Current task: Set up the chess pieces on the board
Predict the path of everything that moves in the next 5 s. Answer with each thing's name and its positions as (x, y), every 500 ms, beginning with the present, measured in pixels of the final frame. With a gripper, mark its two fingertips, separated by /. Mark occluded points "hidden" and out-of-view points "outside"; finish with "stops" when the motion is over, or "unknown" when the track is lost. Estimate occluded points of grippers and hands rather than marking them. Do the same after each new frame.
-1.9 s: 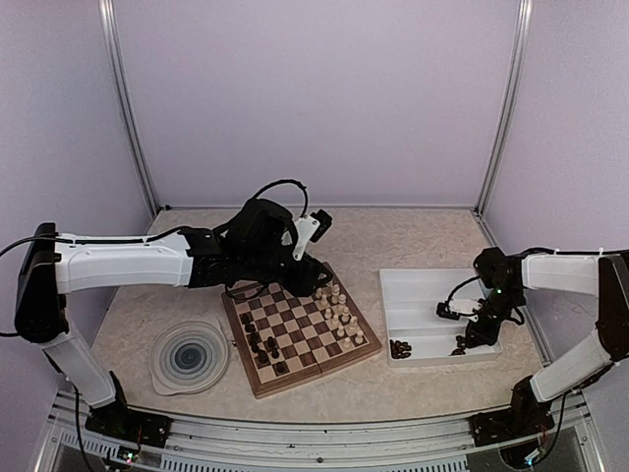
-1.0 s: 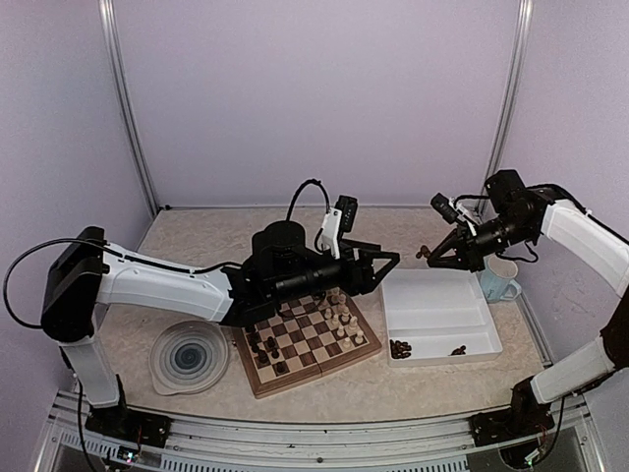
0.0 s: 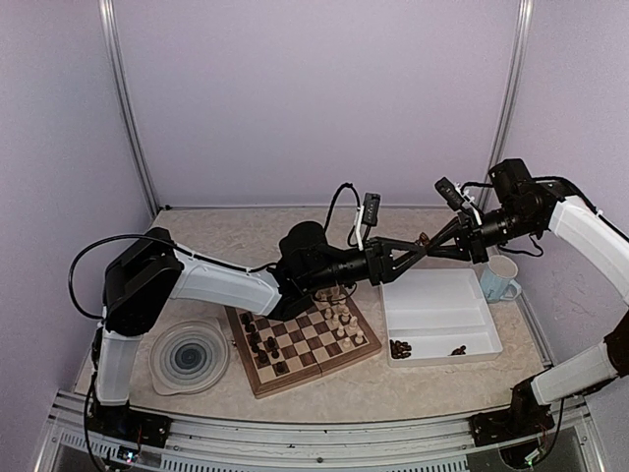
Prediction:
dark chess pawn: (422, 240) (422, 240) (423, 239) (423, 239) hidden hidden hidden hidden hidden hidden (262, 304)
dark chess pawn: (426, 241) (426, 242) (426, 242) (427, 244) (427, 256) (428, 268) (429, 281) (429, 283) stops
robot's left gripper: (417, 248)/(423, 251) (414, 242)/(416, 243) (418, 242)/(421, 242) (422, 245)/(424, 246) (398, 251)/(399, 250) (292, 233)/(295, 234) (251, 291)/(252, 295) (256, 303)/(257, 308) (259, 297)/(260, 309) (261, 275)/(267, 289) (256, 272)/(267, 278)
robot's right gripper: (427, 251)/(427, 249) (427, 252)/(427, 250) (427, 251)/(426, 249) (427, 251)/(426, 249) (430, 262)/(430, 260) (431, 283)/(431, 281) (429, 287)/(429, 285) (429, 289)/(430, 287) (429, 291)/(429, 288) stops

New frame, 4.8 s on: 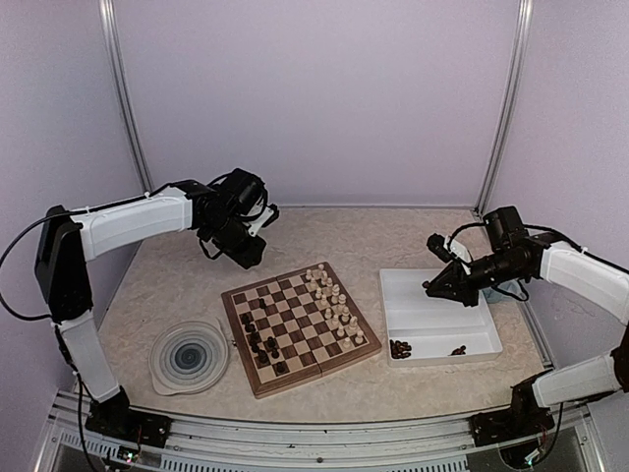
dark chess pawn: (262, 304) (262, 304) (262, 304) (261, 312) (263, 324) (266, 328) stops
dark chess pawn: (428, 285) (428, 287) (428, 287) (428, 287) (428, 287) (428, 287) (428, 287) (428, 287) (416, 278) (401, 273) (386, 269)
robot's left gripper: (250, 256)/(260, 263) (261, 284)/(271, 289) (263, 302)/(267, 304) (261, 314)/(264, 317) (265, 323)/(269, 325) (268, 326)/(272, 328) (267, 327)/(272, 330) (267, 317)/(274, 322) (283, 260)/(296, 267) (359, 241)/(371, 242) (373, 260)/(381, 260)
robot's right gripper: (428, 292)/(428, 290) (428, 295)/(429, 292) (428, 294)/(429, 291) (428, 294)/(429, 291) (428, 294)/(429, 291) (428, 294)/(429, 291) (428, 294)/(429, 291) (428, 294)/(429, 291) (420, 286)/(420, 284) (382, 270)/(382, 267) (375, 275)/(375, 272)

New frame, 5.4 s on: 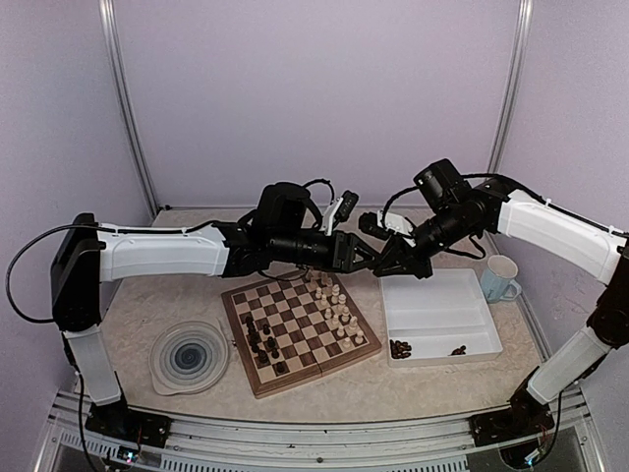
dark chess pawn: (374, 266) (370, 268) (365, 270) (370, 256) (376, 239) (381, 224) (376, 217) (329, 228) (294, 277) (269, 312) (268, 314)
robot's left gripper: (371, 260)/(381, 259) (372, 266)/(376, 266) (362, 270)/(365, 270) (367, 220)/(368, 220) (377, 228)/(379, 228) (377, 226)/(379, 226) (377, 225)/(380, 224) (264, 198)/(293, 195) (162, 201)/(201, 193) (151, 200)/(190, 191) (151, 200)/(188, 191)
robot's right gripper: (375, 273)/(375, 270) (375, 273)/(375, 270) (389, 249)/(391, 233) (398, 224)/(394, 222) (389, 227)/(384, 227) (388, 228)/(384, 228) (383, 224)/(382, 224) (336, 222)/(336, 219) (286, 280)/(285, 276) (272, 309)/(271, 305) (271, 312)/(269, 306)

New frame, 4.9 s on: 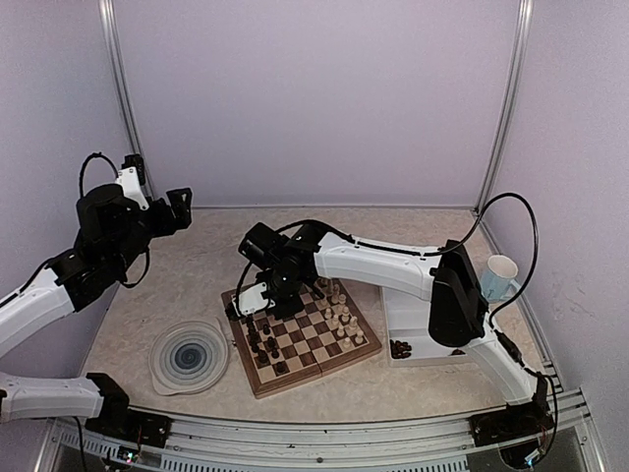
robot's left gripper: (151, 200)/(189, 191) (153, 201)/(188, 190) (175, 207)/(202, 200) (236, 258)/(258, 256) (251, 306)/(267, 305) (252, 315)/(263, 315) (253, 315)/(262, 315) (245, 310)/(258, 310) (221, 271)/(239, 268) (196, 262)/(214, 257) (193, 263)/(210, 257)
robot's right gripper: (271, 311)/(270, 308) (270, 313)/(266, 305) (282, 297)/(280, 289) (342, 244)/(344, 234) (354, 265)/(355, 254) (353, 266)/(354, 255) (353, 267)/(354, 256) (354, 268)/(354, 257) (305, 290)/(305, 278) (268, 322)/(268, 308) (265, 334)/(266, 319)

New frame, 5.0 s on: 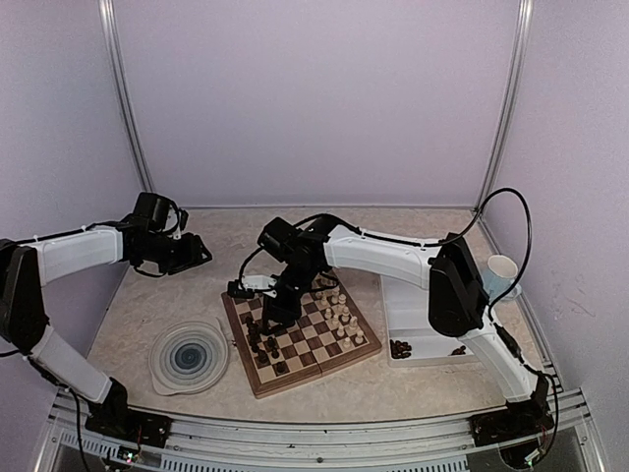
robot's left gripper: (193, 263)/(210, 257) (196, 264)/(212, 258) (197, 267)/(213, 260) (198, 269)/(215, 263) (199, 270)/(215, 264) (199, 271)/(216, 264) (199, 272)/(216, 265) (200, 274)/(216, 268) (200, 276)/(217, 269) (204, 275)/(217, 270) (220, 297)/(225, 295)
robot's right gripper: (266, 334)/(266, 319) (268, 329)/(269, 323) (266, 323)/(266, 318) (259, 315)/(259, 311) (262, 322)/(264, 309) (259, 324)/(260, 309) (260, 327)/(262, 312) (261, 333)/(263, 314) (262, 326)/(266, 308) (268, 321)/(269, 312) (267, 327)/(267, 320)

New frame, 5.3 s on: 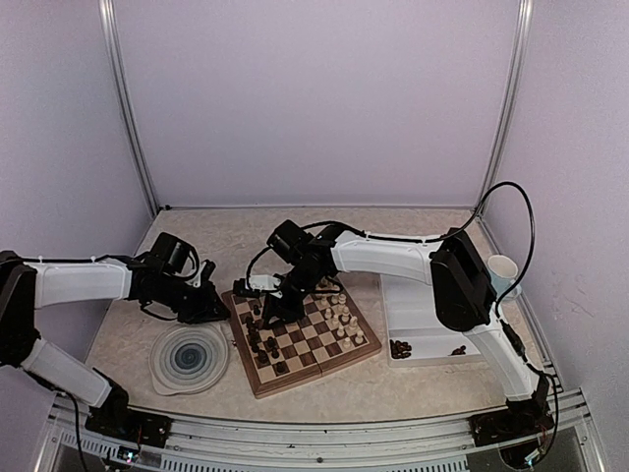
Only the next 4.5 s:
dark chess pawn: (260, 324) (260, 324) (260, 324) (258, 324) (254, 322) (250, 319) (246, 316) (245, 314) (203, 293) (181, 290)
dark chess pawn: (257, 311) (257, 311) (257, 311) (257, 311) (257, 311) (256, 310) (253, 306) (248, 310) (237, 303) (230, 294)
robot's left gripper: (226, 316)/(230, 314) (238, 317)/(239, 317) (245, 324)/(246, 324) (250, 322)/(250, 322) (250, 322)/(250, 322) (252, 322)/(252, 321) (240, 308)/(241, 308) (237, 310)/(239, 309) (207, 267)/(218, 259) (167, 239)/(184, 231)
robot's right gripper: (266, 328)/(265, 319) (261, 326)/(260, 315) (261, 332)/(260, 322) (261, 333)/(260, 321) (260, 334)/(259, 319) (260, 335)/(258, 321) (261, 326)/(261, 318) (273, 322)/(273, 317) (276, 316)/(276, 309) (310, 290)/(310, 276)

